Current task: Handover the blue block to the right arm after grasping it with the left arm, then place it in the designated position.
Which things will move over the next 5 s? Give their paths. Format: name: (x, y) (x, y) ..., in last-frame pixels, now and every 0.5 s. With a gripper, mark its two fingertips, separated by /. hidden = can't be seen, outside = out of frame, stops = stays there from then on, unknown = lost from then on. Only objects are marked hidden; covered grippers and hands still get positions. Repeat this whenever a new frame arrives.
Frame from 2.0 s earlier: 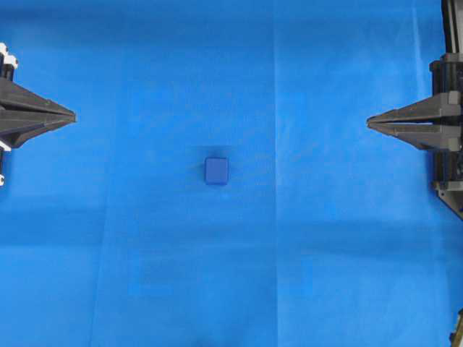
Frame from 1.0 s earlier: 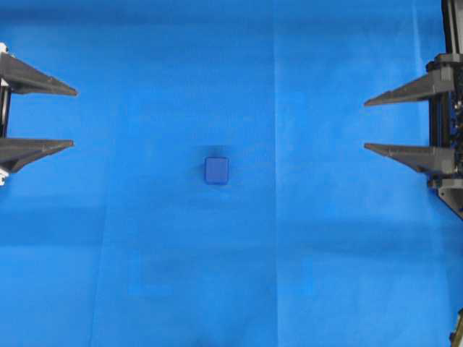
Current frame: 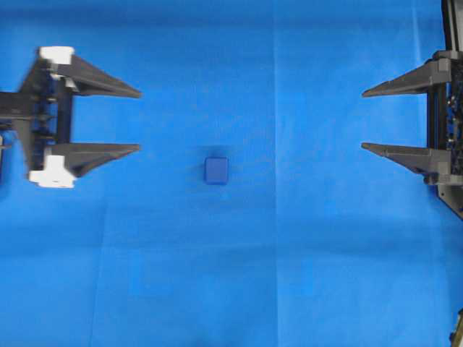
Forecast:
left gripper: (141, 95)/(140, 147) (219, 99)/(219, 150) (227, 107)/(228, 155) (230, 119)/(232, 163) (225, 126)/(226, 172) (223, 129)/(224, 175) (223, 129)/(224, 175) (223, 131)/(223, 176) (222, 136)/(223, 180) (222, 142)/(222, 184) (221, 147)/(221, 187)
right gripper: (362, 95)/(361, 145) (360, 95)/(360, 145) (360, 95)/(359, 145) (359, 96)/(359, 146) (358, 97)/(358, 147) (358, 98)/(357, 147) (357, 99)/(357, 148) (356, 99)/(356, 148) (354, 100)/(354, 149) (352, 102)/(352, 150) (350, 102)/(350, 151)

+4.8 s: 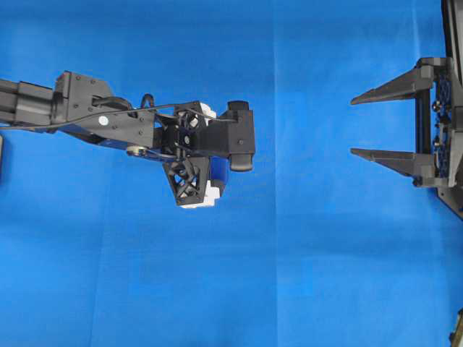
blue block: (216, 171) (216, 171) (217, 171) (217, 170) (212, 165) (206, 158) (200, 151) (198, 148) (198, 148) (198, 145) (198, 141)
left gripper: (222, 145)/(222, 187) (221, 149)/(221, 189) (219, 157)/(219, 185) (218, 158)/(218, 183) (212, 152)/(212, 178) (207, 143)/(207, 172) (203, 135)/(203, 166) (202, 132)/(202, 164) (202, 132)/(202, 164) (202, 128)/(204, 163) (204, 122)/(208, 161)

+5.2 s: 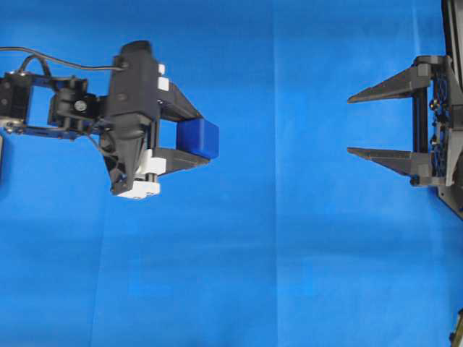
right gripper: (347, 100)/(347, 150) (347, 99)/(347, 148) (347, 98)/(347, 148) (347, 98)/(347, 147) (346, 101)/(345, 151) (348, 110)/(344, 146) (348, 117)/(343, 139) (349, 120)/(341, 135) stops

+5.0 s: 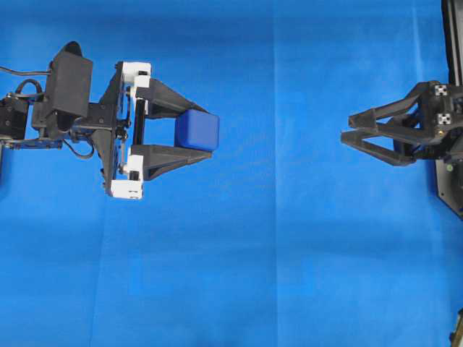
blue block: (197, 130) (197, 130) (197, 130) (197, 130) (197, 131) (197, 131) (197, 132) (217, 135) (275, 130) (293, 131) (307, 130)
left gripper: (210, 114)/(212, 154) (210, 114)/(212, 154) (210, 114)/(212, 154) (210, 114)/(212, 154) (210, 114)/(212, 155) (210, 115)/(212, 155) (211, 114)/(211, 162) stops
right gripper: (348, 121)/(341, 137) (301, 126)/(300, 143) (249, 131)/(253, 147) (217, 131)/(227, 146) (186, 131)/(200, 145) (178, 131)/(195, 146) (178, 128)/(196, 147) (198, 131)/(215, 150) (256, 125)/(272, 146) (277, 123)/(292, 150) (291, 111)/(299, 153)

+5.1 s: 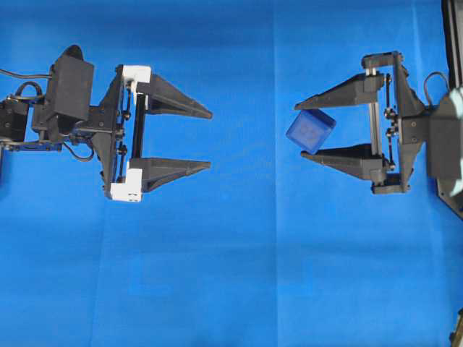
blue block: (310, 130) (317, 132) (317, 132) (318, 132) (318, 132) (319, 133) (325, 135) (328, 136) (309, 141) (264, 150) (228, 158)
right gripper: (294, 108)/(300, 154) (301, 109)/(305, 156) (301, 109)/(306, 156) (302, 109)/(306, 156) (302, 110)/(306, 156) (303, 111)/(308, 157) (308, 113)/(313, 158) (311, 115)/(315, 159) (294, 121)/(298, 163) (250, 131)/(254, 170) (216, 141)/(219, 177)

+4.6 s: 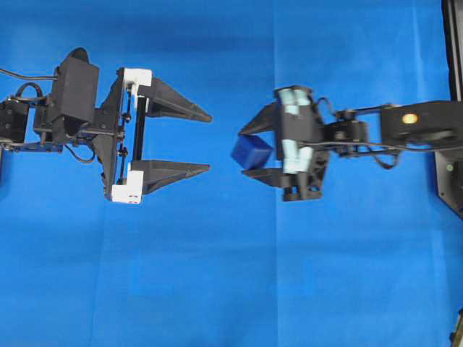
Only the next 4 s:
blue block: (252, 153) (221, 160) (217, 162) (214, 163) (210, 163) (219, 170) (226, 174) stops
right gripper: (238, 134)/(242, 172) (209, 143)/(212, 179) (204, 146)/(206, 181) (200, 148)/(201, 182) (197, 148)/(198, 182) (200, 150)/(200, 186) (203, 150)/(204, 188) (217, 141)/(218, 182) (230, 133)/(233, 177)

